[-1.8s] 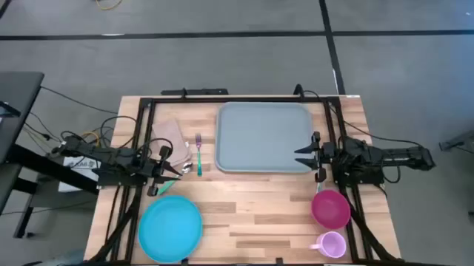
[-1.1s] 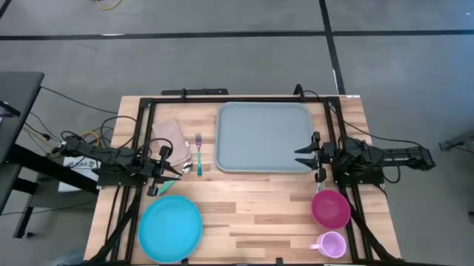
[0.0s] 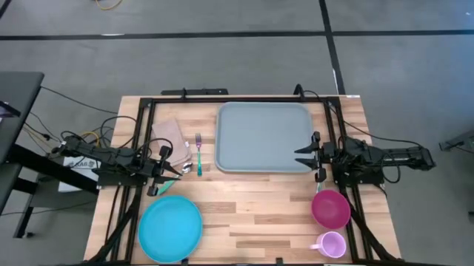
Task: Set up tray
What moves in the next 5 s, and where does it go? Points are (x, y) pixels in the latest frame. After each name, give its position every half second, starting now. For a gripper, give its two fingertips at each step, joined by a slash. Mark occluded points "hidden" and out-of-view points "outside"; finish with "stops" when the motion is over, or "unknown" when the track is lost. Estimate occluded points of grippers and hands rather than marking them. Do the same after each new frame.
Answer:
robot's left gripper: (182, 177)/(181, 180) (182, 177)/(181, 180) (182, 177)/(181, 180) (182, 177)/(181, 180) (184, 171)/(183, 174) (182, 174)/(181, 177) (183, 161)/(183, 164) (181, 146)/(182, 149) (180, 143)/(181, 146) stops
robot's right gripper: (295, 159)/(294, 153) (295, 159)/(294, 153) (295, 159)/(294, 153) (295, 159)/(294, 153) (295, 159)/(294, 153) (295, 159)/(294, 153) (295, 154)/(294, 149) (296, 149)/(296, 143) (299, 130)/(302, 126) (314, 133)/(313, 126) (287, 163)/(286, 156)

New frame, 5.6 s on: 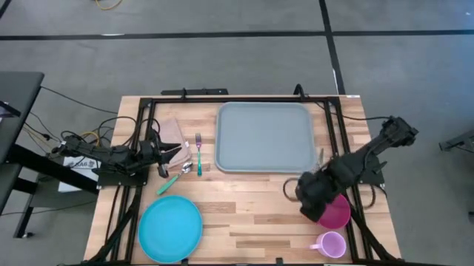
lilac mug: (331, 245) (331, 245) (331, 245) (331, 245) (331, 245) (322, 246) (298, 231) (276, 188) (290, 129) (295, 114) (296, 112)
robot's right gripper: (318, 209)/(322, 203) (330, 226)/(335, 221) (338, 237)/(343, 234) (338, 237)/(343, 234) (338, 238)/(344, 234) (335, 240)/(335, 240) (297, 233)/(297, 233) (283, 178)/(283, 178) (297, 124)/(298, 124) (304, 112)/(305, 111) (306, 109)/(307, 108)

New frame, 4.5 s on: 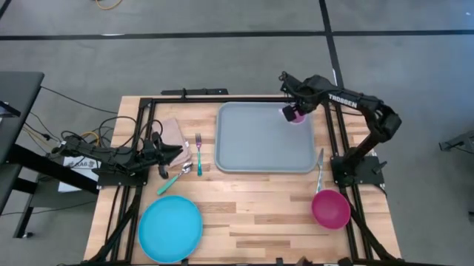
robot's left gripper: (183, 147)/(183, 150) (181, 142)/(182, 144) (180, 142)/(182, 144) (180, 142)/(182, 144) (180, 142)/(182, 144) (180, 142)/(182, 144) (181, 142)/(182, 144) (183, 149)/(184, 152) (182, 167)/(181, 170) (179, 163)/(179, 167) (199, 169)/(199, 173)
robot's right gripper: (304, 112)/(305, 111) (306, 109)/(307, 108) (307, 108)/(308, 108) (308, 114)/(310, 113) (308, 114)/(310, 113) (309, 109)/(311, 108) (302, 128)/(304, 127) (284, 151)/(285, 149) (270, 187)/(270, 185) (267, 193)/(266, 190) (268, 192)/(268, 189)

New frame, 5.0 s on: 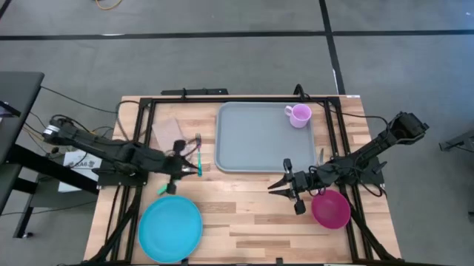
blue plate: (170, 229) (170, 229) (170, 229) (170, 229) (170, 229) (170, 229) (179, 233) (208, 201) (240, 161) (267, 130) (266, 132)
robot's left gripper: (199, 169)/(199, 173) (197, 191)/(196, 194) (192, 201)/(191, 204) (194, 198)/(192, 202) (190, 198)/(188, 206) (186, 195)/(185, 202) (188, 203)/(188, 203) (218, 175)/(218, 175) (238, 127)/(238, 127) (253, 114)/(253, 114) (255, 114)/(256, 115)
robot's right gripper: (268, 192)/(268, 189) (266, 187)/(266, 184) (266, 185)/(265, 182) (265, 184)/(265, 181) (265, 184)/(265, 182) (265, 185)/(265, 182) (265, 185)/(265, 182) (265, 184)/(265, 181) (266, 181)/(265, 178) (264, 177)/(264, 174) (264, 177)/(264, 174)

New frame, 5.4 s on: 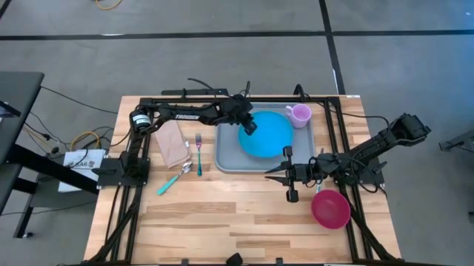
blue plate: (266, 134) (269, 134) (268, 135) (268, 135) (268, 135) (268, 135) (269, 135) (274, 136) (275, 137) stops
robot's left gripper: (252, 116)/(254, 118) (252, 114)/(253, 116) (231, 115)/(232, 117) (221, 138)/(221, 138) (232, 117)/(232, 117) (242, 120)/(242, 120) (238, 121)/(238, 121) (245, 128)/(245, 128) (249, 134)/(249, 134) (250, 140)/(250, 140) (232, 129)/(232, 129)
robot's right gripper: (264, 177)/(264, 174) (264, 176)/(264, 174) (265, 176)/(264, 173) (264, 176)/(264, 173) (265, 176)/(264, 173) (263, 173)/(263, 170) (263, 172)/(263, 169) (263, 172)/(263, 169) (263, 172)/(263, 169) (263, 172)/(263, 169) (262, 163)/(263, 160)

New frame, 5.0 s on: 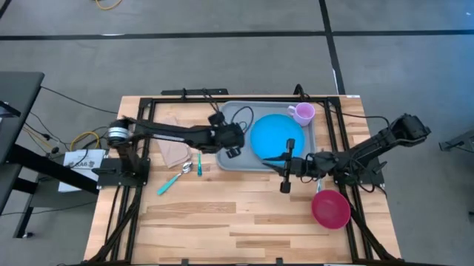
magenta bowl: (330, 209) (330, 209) (330, 209) (330, 209) (330, 209) (330, 209) (330, 209) (330, 209) (330, 210) (330, 215) (330, 219)
robot's left gripper: (232, 129)/(232, 129) (203, 118)/(204, 119) (200, 118)/(202, 125) (203, 119)/(205, 126) (203, 119)/(205, 126) (203, 119)/(205, 126) (203, 119)/(205, 126) (203, 118)/(205, 125) (204, 122)/(206, 129) stops
robot's right gripper: (262, 163)/(263, 160) (272, 178)/(272, 176) (308, 196)/(309, 194) (317, 191)/(318, 189) (328, 199)/(328, 196) (331, 193)/(332, 191) (332, 193)/(332, 191) (334, 190)/(335, 188) (333, 191)/(333, 189) (330, 197)/(330, 195) (324, 204)/(324, 202)

